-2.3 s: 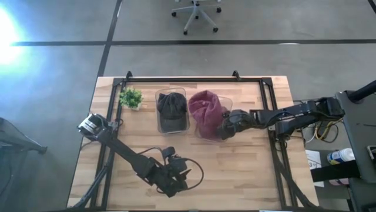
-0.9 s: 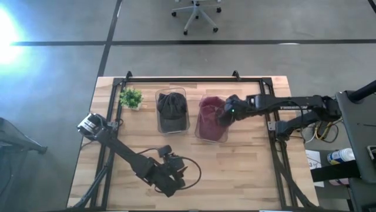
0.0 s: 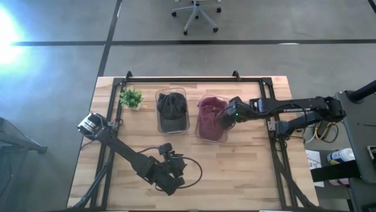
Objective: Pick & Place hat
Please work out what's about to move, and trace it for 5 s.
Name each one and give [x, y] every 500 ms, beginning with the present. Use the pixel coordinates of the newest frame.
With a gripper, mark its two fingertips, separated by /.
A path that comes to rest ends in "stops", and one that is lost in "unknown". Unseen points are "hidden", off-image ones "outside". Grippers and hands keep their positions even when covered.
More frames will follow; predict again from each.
robot's left gripper: [183, 155]/[186, 163] [183, 155]/[186, 163] [183, 155]/[186, 163] [179, 155]/[183, 163] [175, 154]/[179, 161] [175, 152]/[180, 159] [175, 151]/[180, 159] [175, 151]/[180, 159] [175, 151]/[180, 159] [175, 152]/[180, 159] [172, 149]/[176, 157]
robot's right gripper: [226, 119]/[229, 117] [221, 122]/[224, 120] [228, 115]/[231, 112] [209, 105]/[211, 102] [200, 104]/[202, 102] [210, 110]/[212, 108] [210, 113]/[212, 111] [214, 107]/[215, 105] [229, 121]/[230, 119] [226, 123]/[227, 120] [231, 122]/[232, 120]

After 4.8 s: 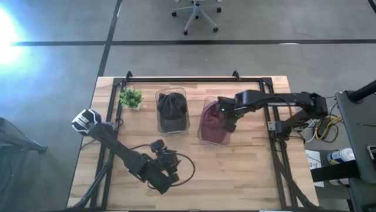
maroon cap: [216, 121] [217, 121] [217, 118] [217, 114] [216, 112] [216, 110] [216, 110] [215, 110] [212, 108] [209, 107] [207, 106]
black cap: [172, 111] [172, 111] [172, 111] [172, 111] [174, 110] [178, 109] [183, 107] [183, 105] [179, 104] [178, 102] [176, 100]
clear plastic bin: [216, 121] [216, 121] [217, 117] [217, 113] [217, 111] [217, 109] [218, 109] [217, 109] [214, 107] [211, 106] [207, 105]
clear plastic bin: [173, 111] [173, 111] [173, 111] [173, 111] [175, 110] [178, 109] [183, 107] [183, 105] [179, 103] [177, 101] [175, 99]
robot's left gripper: [176, 152]/[180, 160] [157, 146]/[163, 152] [140, 126]/[146, 130] [148, 116]/[154, 120] [150, 106]/[156, 111] [155, 102]/[161, 106] [161, 96]/[166, 100] [157, 91]/[162, 96] [162, 100]/[168, 105] [173, 126]/[177, 133] [163, 121]/[167, 127]
robot's right gripper: [228, 118]/[229, 115] [229, 149]/[230, 146] [217, 156]/[218, 155] [215, 142]/[217, 141] [226, 139]/[228, 138] [244, 116]/[246, 116] [235, 103]/[236, 103] [223, 96]/[225, 95] [240, 98]/[241, 97] [241, 112]/[242, 111] [226, 112]/[227, 111]

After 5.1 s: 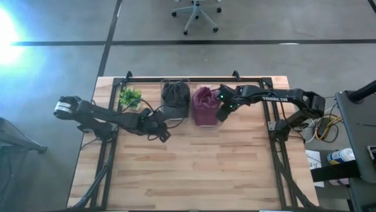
robot's left gripper: [162, 120]/[166, 126] [162, 128]/[167, 133] [162, 127]/[167, 132] [162, 127]/[166, 132] [163, 128]/[168, 134] [163, 101]/[168, 106] [160, 114]/[160, 120] [144, 114]/[142, 120] [149, 122]/[148, 128] stops
robot's right gripper: [223, 111]/[224, 110] [233, 122]/[234, 121] [220, 135]/[221, 133] [217, 124]/[218, 123] [219, 125]/[220, 123] [238, 94]/[239, 93] [244, 107]/[244, 106] [249, 112]/[249, 110] [241, 118]/[241, 116] [238, 119]/[237, 117] [238, 121]/[237, 119]

